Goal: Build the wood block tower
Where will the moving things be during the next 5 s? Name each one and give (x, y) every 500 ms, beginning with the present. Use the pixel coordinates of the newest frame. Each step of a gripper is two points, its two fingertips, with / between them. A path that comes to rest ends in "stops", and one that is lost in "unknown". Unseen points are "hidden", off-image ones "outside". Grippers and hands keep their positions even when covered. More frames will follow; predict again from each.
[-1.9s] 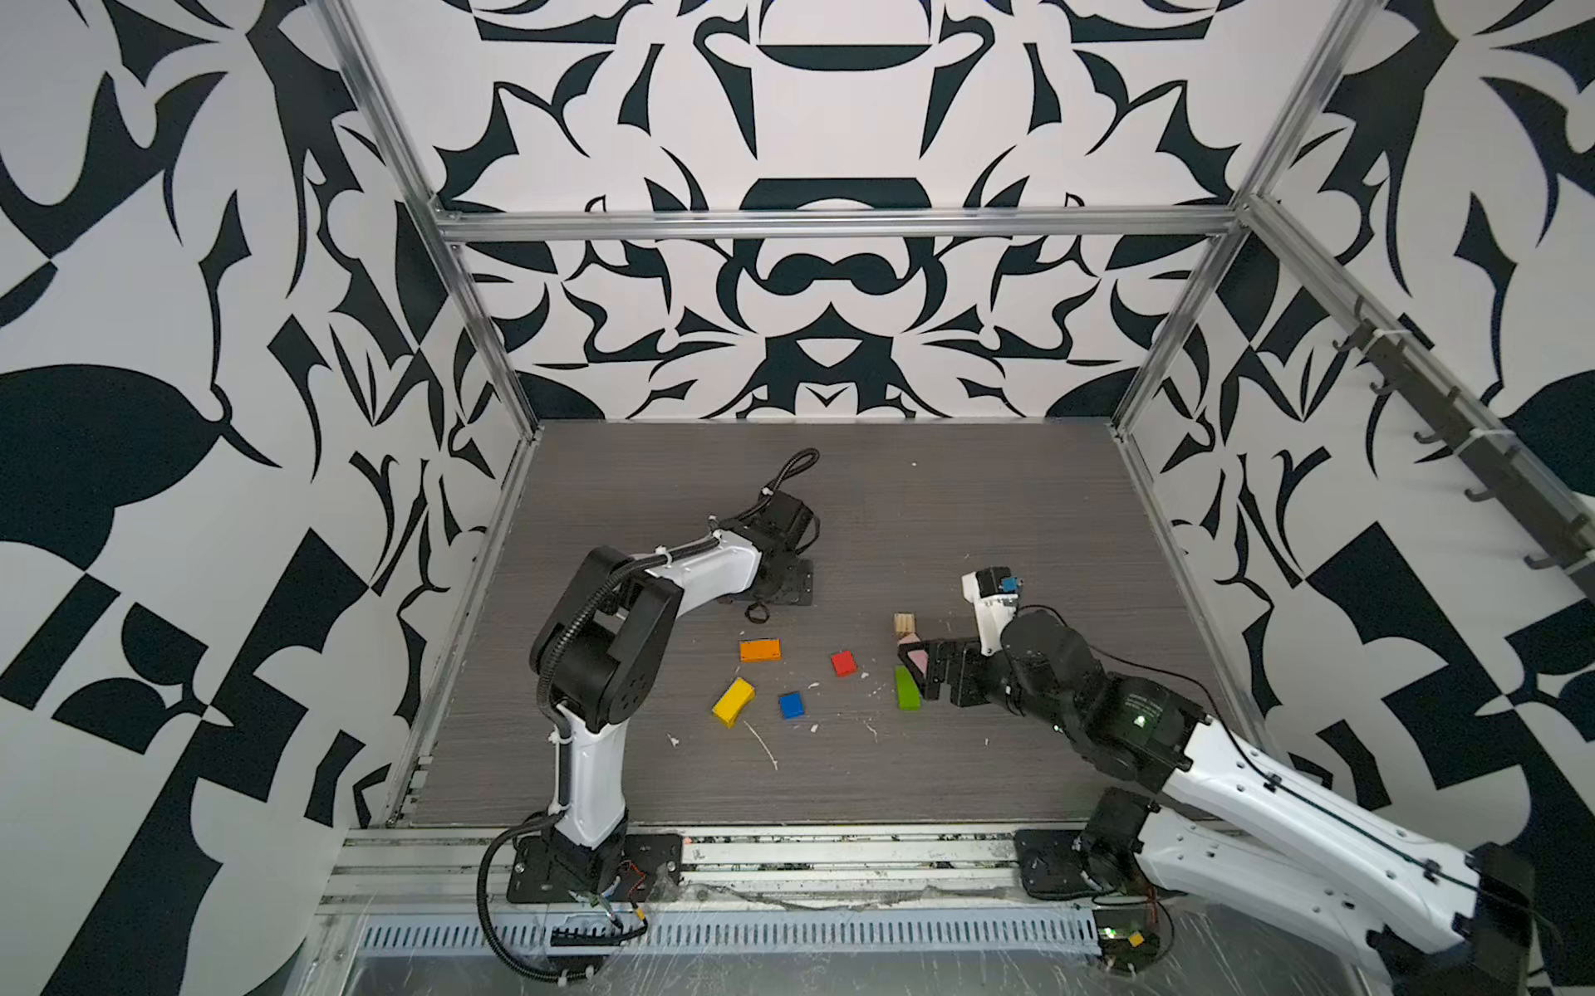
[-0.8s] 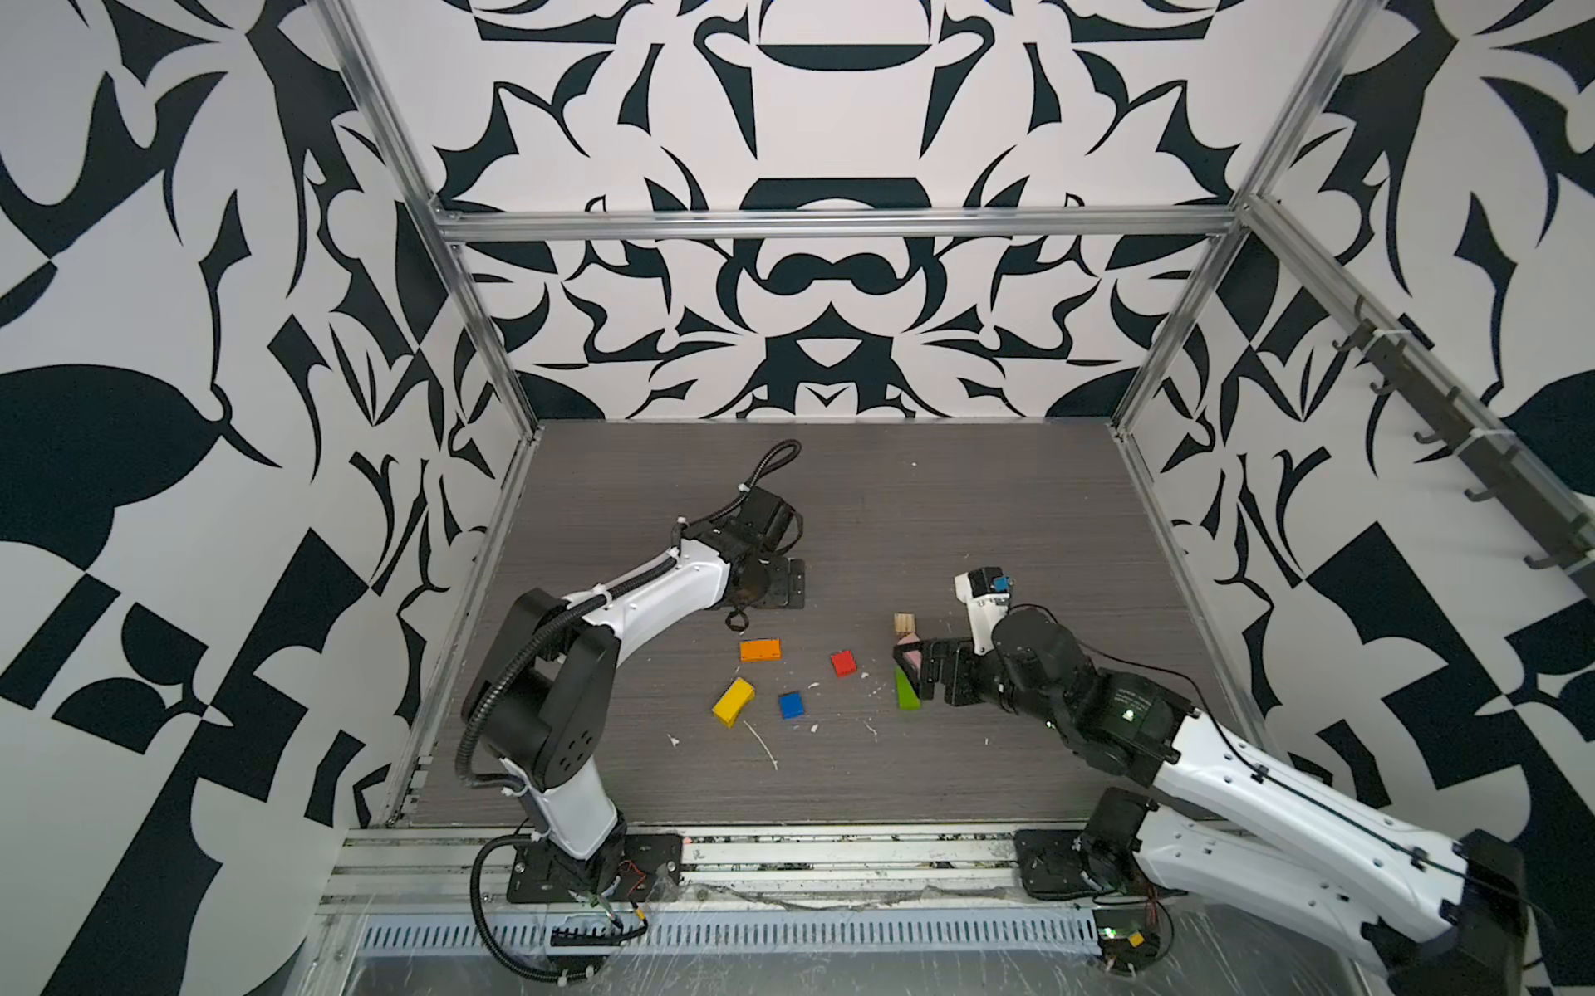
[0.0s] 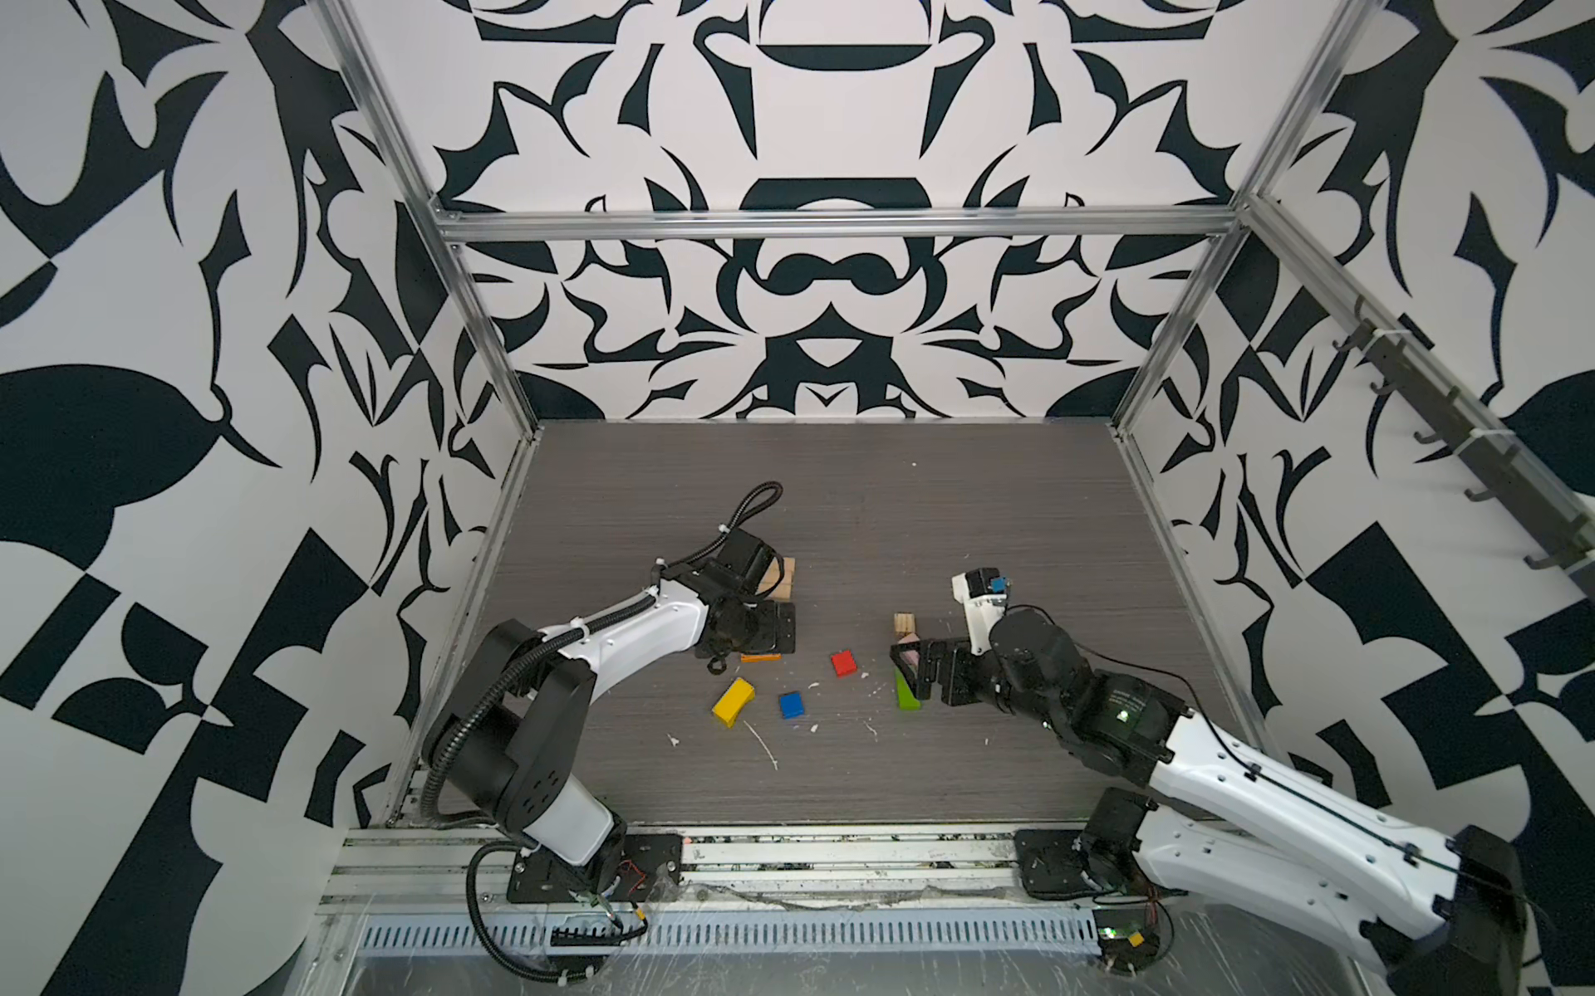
robot's left gripper: (730, 643)/(790, 638) (744, 657)/(803, 649) (762, 661)/(819, 650) (781, 676)/(839, 664) (763, 643)/(823, 650) (771, 630)/(810, 652) (779, 636)/(809, 657) stops

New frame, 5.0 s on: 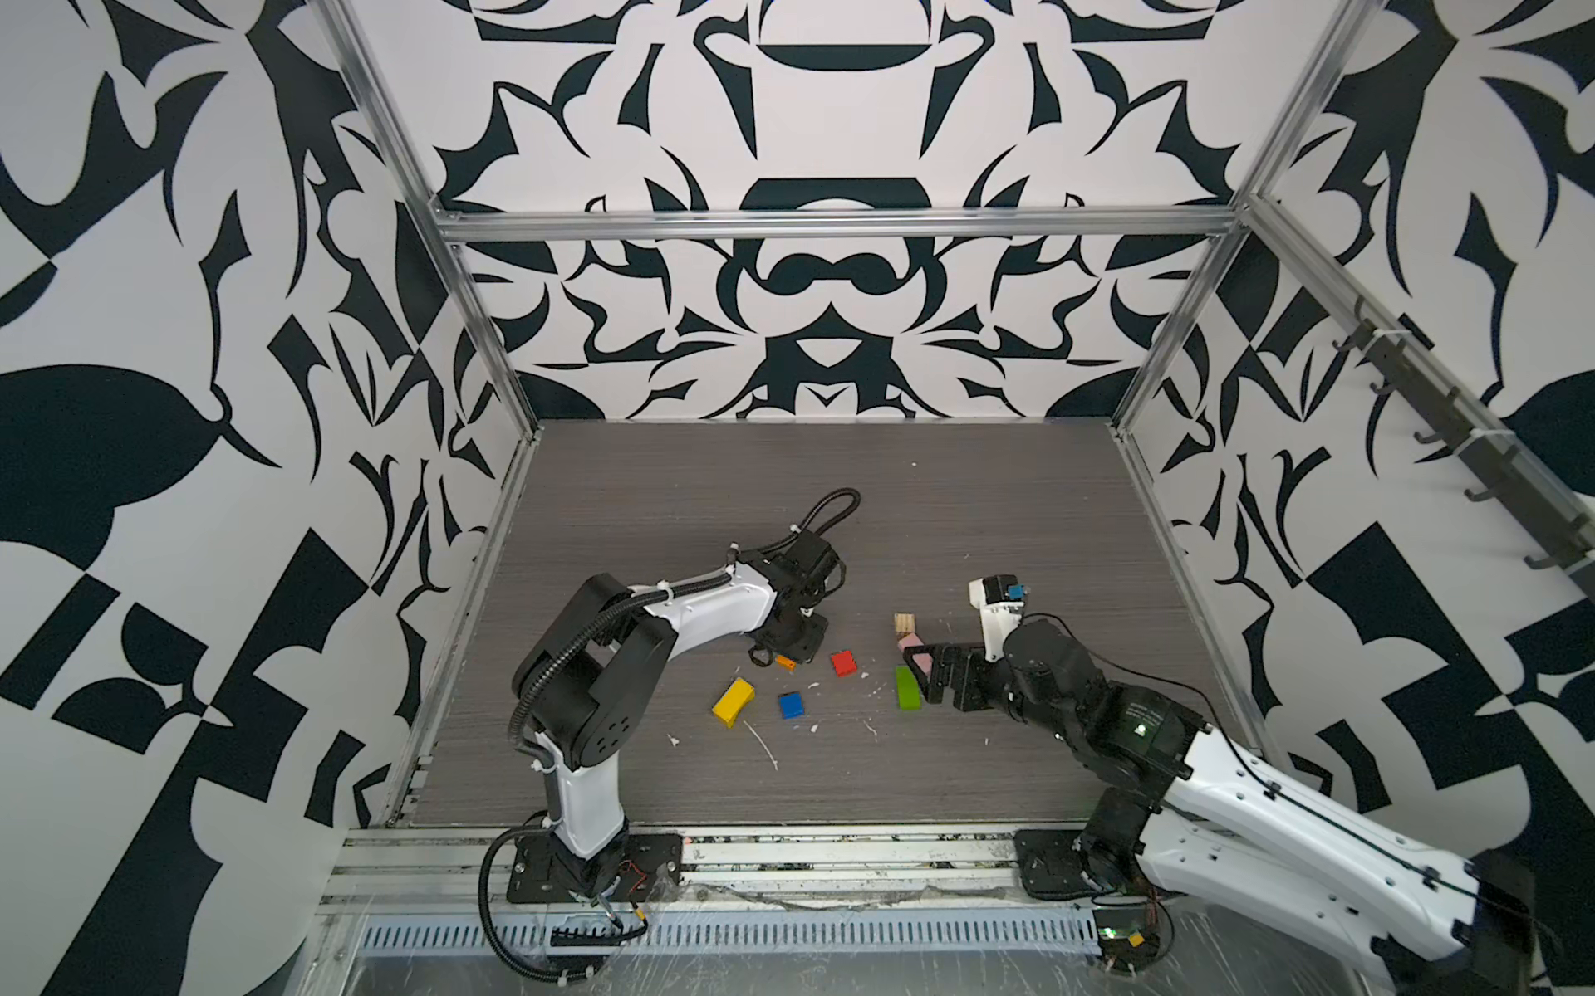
orange block: (778, 655) (771, 626) (764, 597) (758, 568) stops
robot's left gripper: (788, 642)/(805, 650) (772, 623)/(790, 627) (752, 580)/(770, 581) stops

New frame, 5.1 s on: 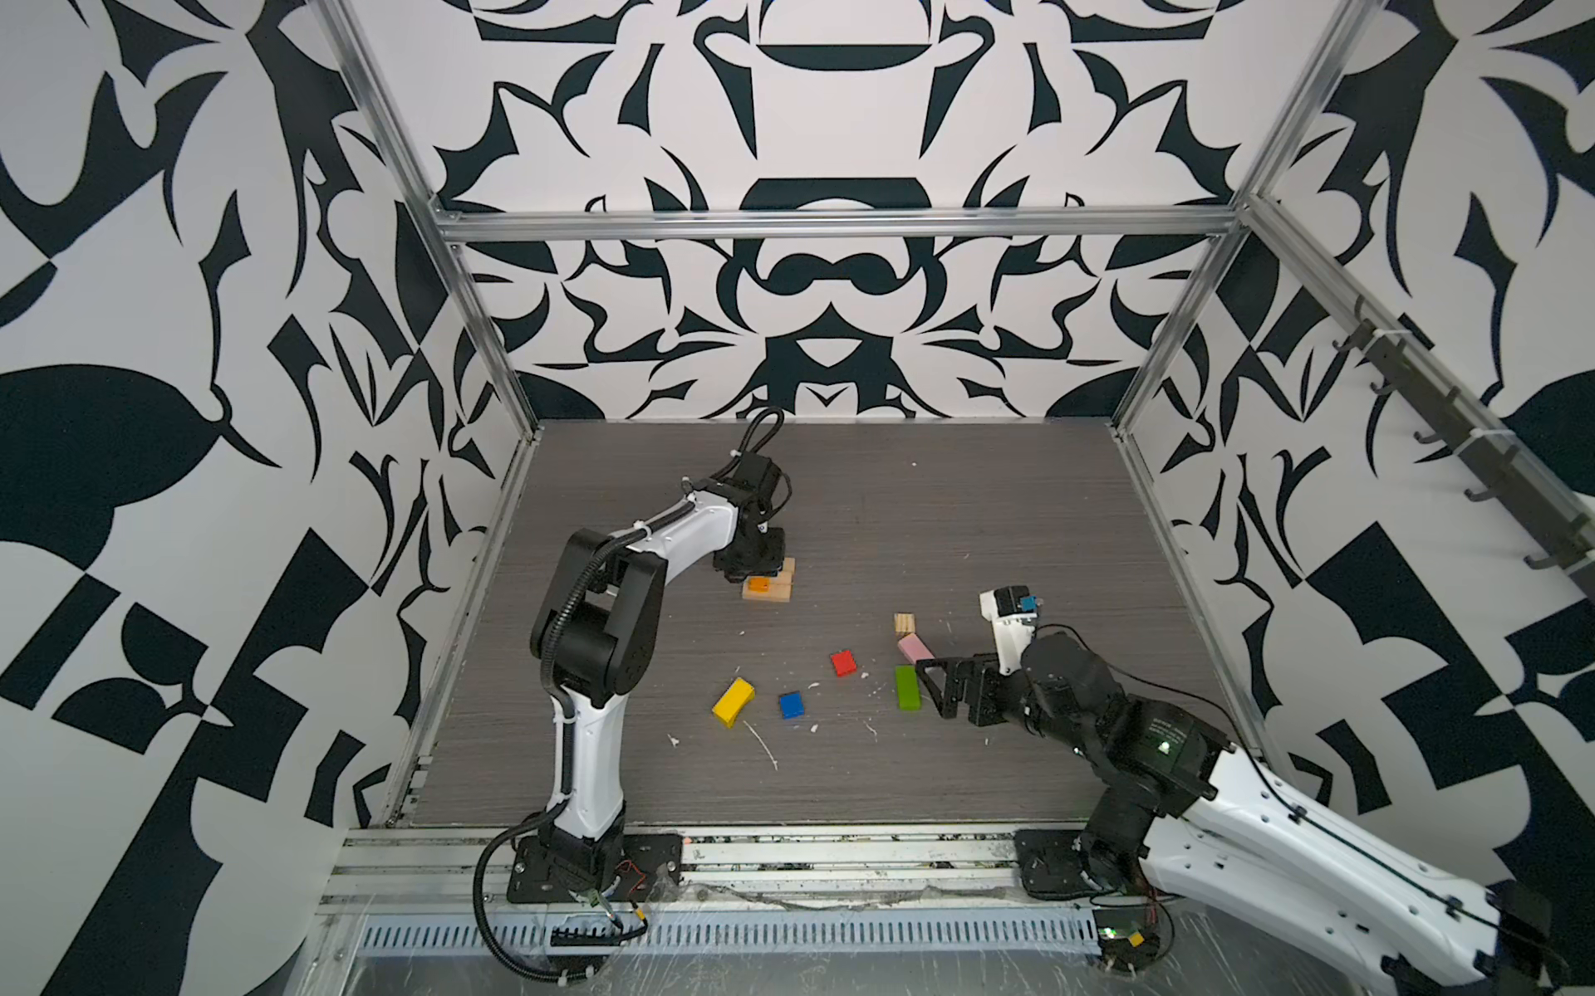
green block: (907, 685) (907, 685) (907, 685) (907, 685) hidden hidden hidden hidden hidden hidden (795, 578)
robot's left gripper: (751, 569)/(773, 568) (748, 568)/(780, 568) (740, 555)/(788, 554) (731, 563)/(791, 557) (717, 593)/(778, 586) stops
robot's right gripper: (917, 667)/(971, 661) (916, 667)/(971, 662) (911, 678)/(965, 673) (910, 677)/(943, 673) (898, 679)/(929, 675) (894, 692)/(920, 688) (898, 687)/(922, 684) (895, 675)/(914, 673) (830, 622)/(847, 620) (791, 605)/(807, 605) (790, 574)/(805, 576)

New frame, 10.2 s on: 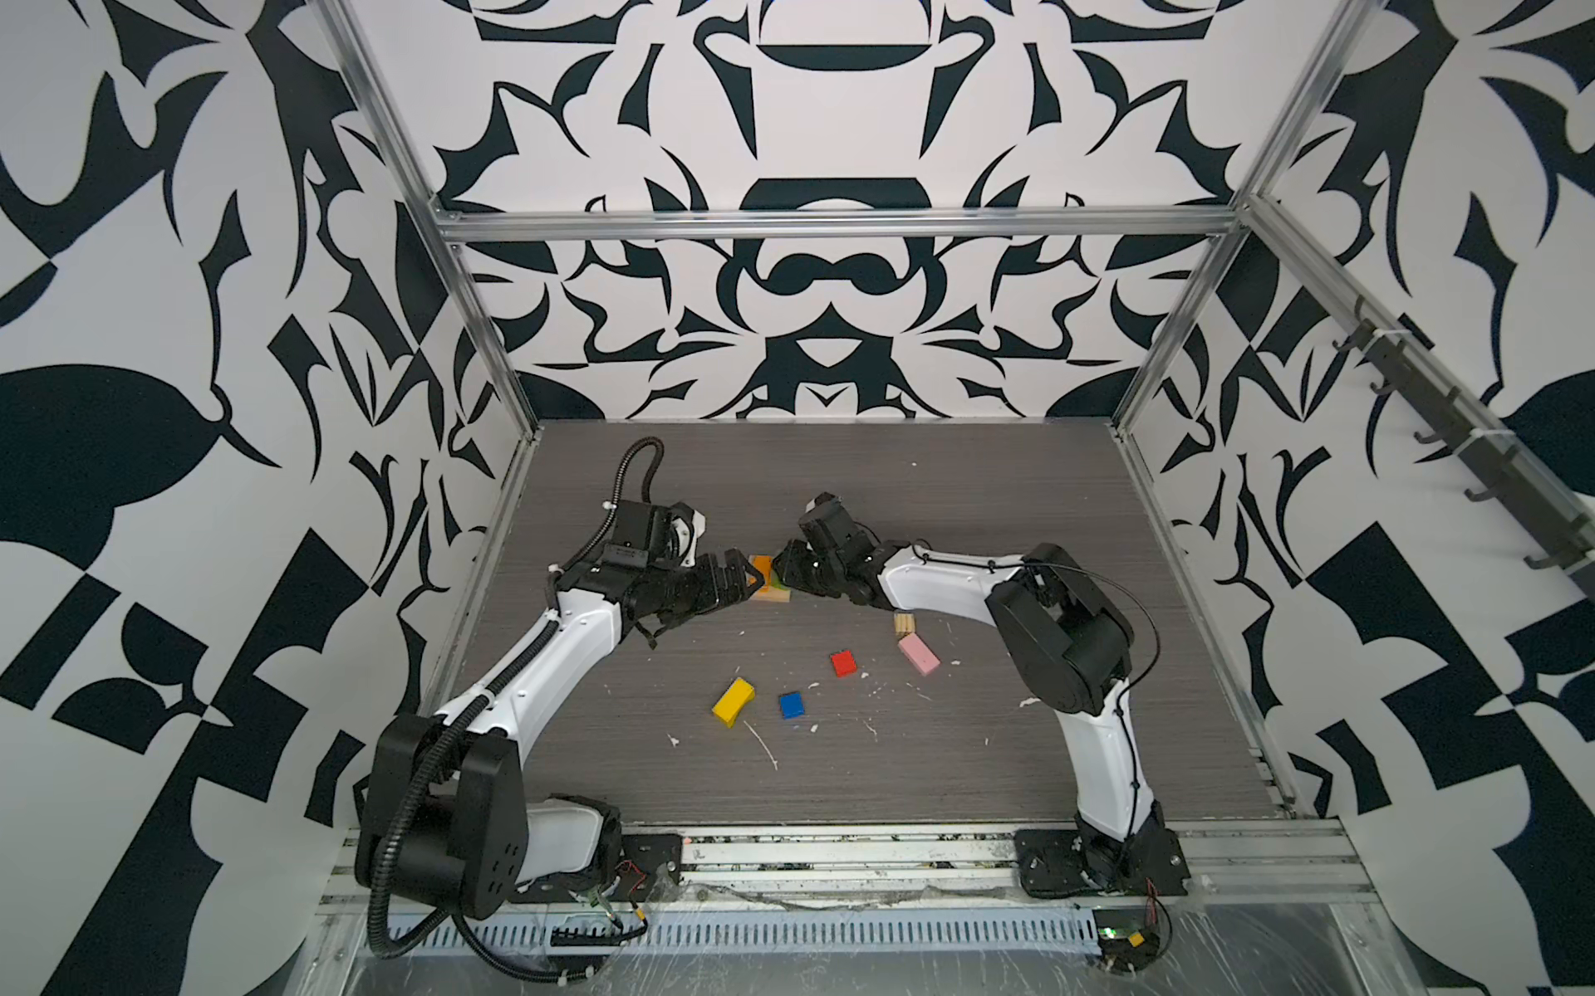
robot's left gripper: (712, 601)/(762, 581) (712, 601)/(762, 581) (713, 599)/(762, 578) (712, 589)/(760, 566) (726, 563)/(768, 537) (739, 559)/(776, 530) (744, 557)/(780, 527) (746, 557)/(781, 526) (749, 560)/(782, 529) (748, 559)/(782, 528) (730, 539)/(770, 509)

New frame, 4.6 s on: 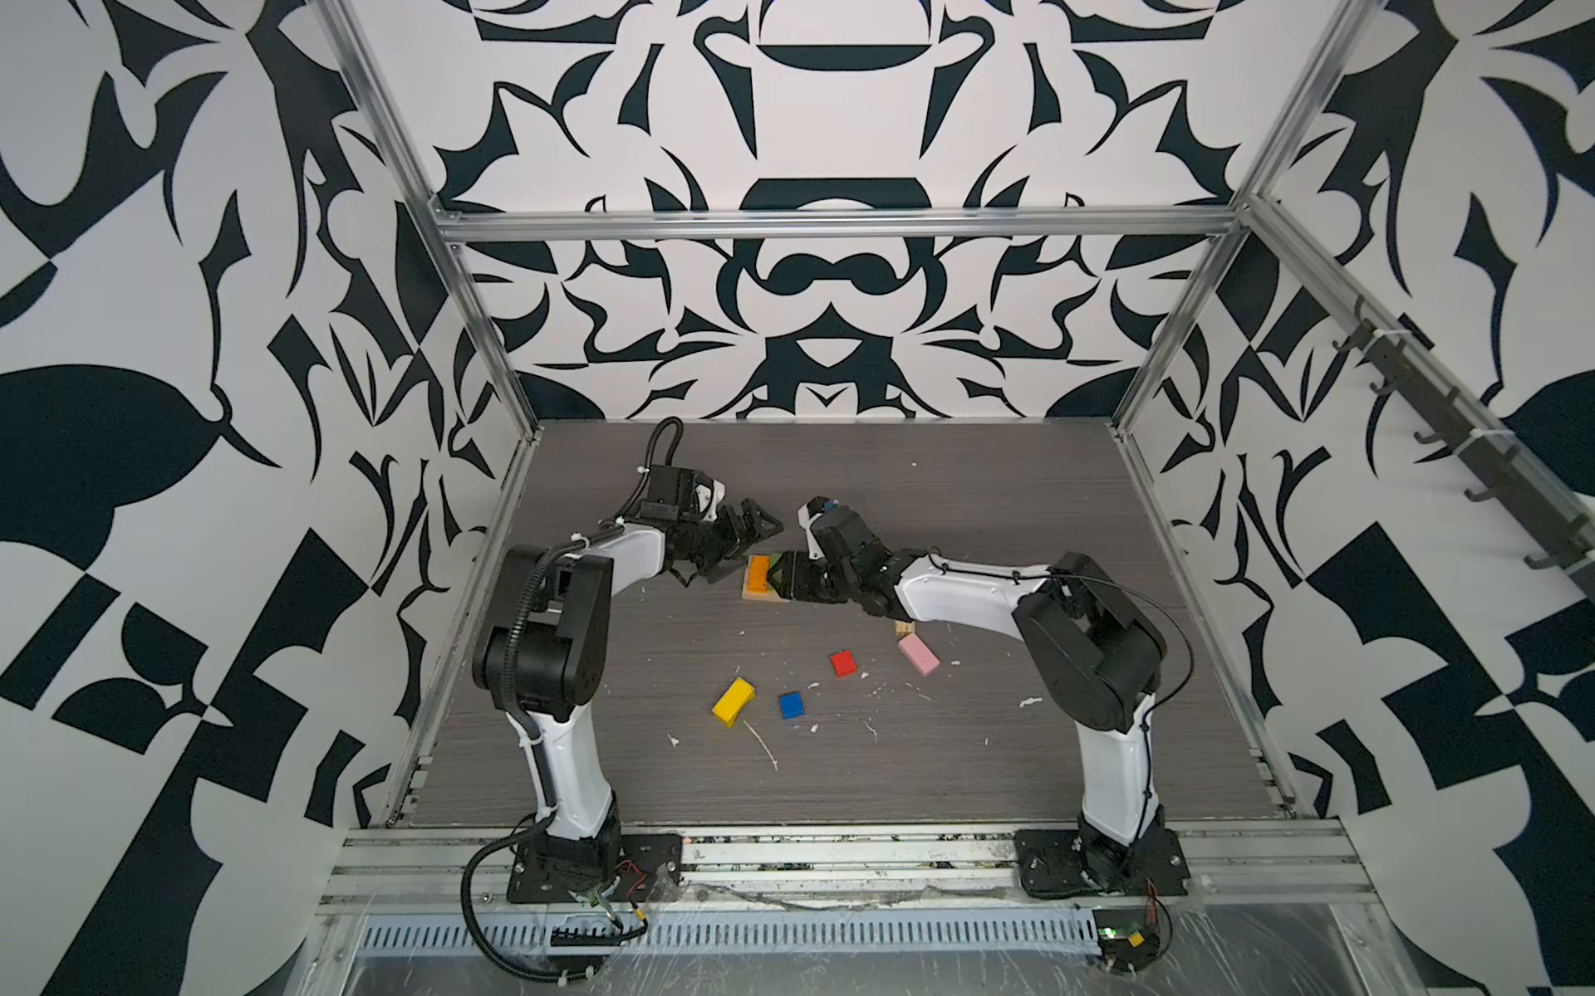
robot's left gripper: (746, 558)/(781, 527) (724, 540)/(766, 509) (694, 581)/(741, 546) (686, 646)/(739, 607) (696, 705)/(754, 662) (691, 711)/(743, 662) (701, 714)/(748, 663) (712, 719)/(756, 671) (714, 726)/(752, 683) stops
robot's right gripper: (766, 576)/(792, 579) (797, 576)/(824, 577) (837, 608)/(871, 607) (856, 627)/(900, 622) (860, 630)/(905, 625) (861, 630)/(906, 625) (858, 632)/(906, 626) (857, 634)/(907, 628) stops

